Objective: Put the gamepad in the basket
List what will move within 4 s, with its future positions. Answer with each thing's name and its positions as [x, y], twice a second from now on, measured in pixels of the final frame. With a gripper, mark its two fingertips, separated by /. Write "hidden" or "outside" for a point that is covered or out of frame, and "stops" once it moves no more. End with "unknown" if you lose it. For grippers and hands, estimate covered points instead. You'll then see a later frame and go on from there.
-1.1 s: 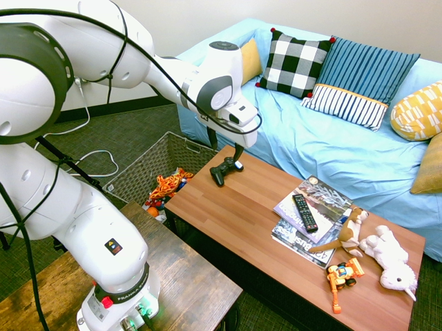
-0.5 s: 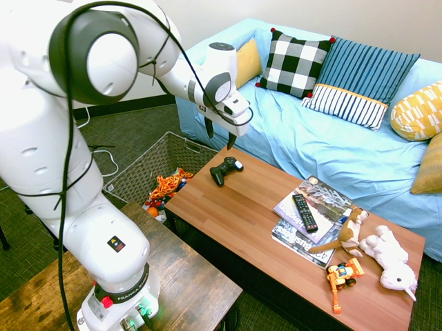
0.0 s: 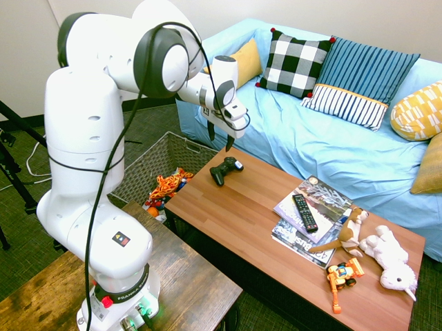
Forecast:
black gamepad: [226, 170] [226, 170] [226, 170] [226, 169] [226, 165] [205, 137] [173, 136] [165, 151] [163, 159]
gripper: [255, 169]/[241, 156] [255, 186]/[242, 174] [256, 198]/[245, 186] [256, 201]/[245, 189] [256, 196]/[249, 189] [243, 150]/[233, 145] [205, 145]/[195, 142] [193, 170]/[184, 168] [192, 170]/[183, 168]

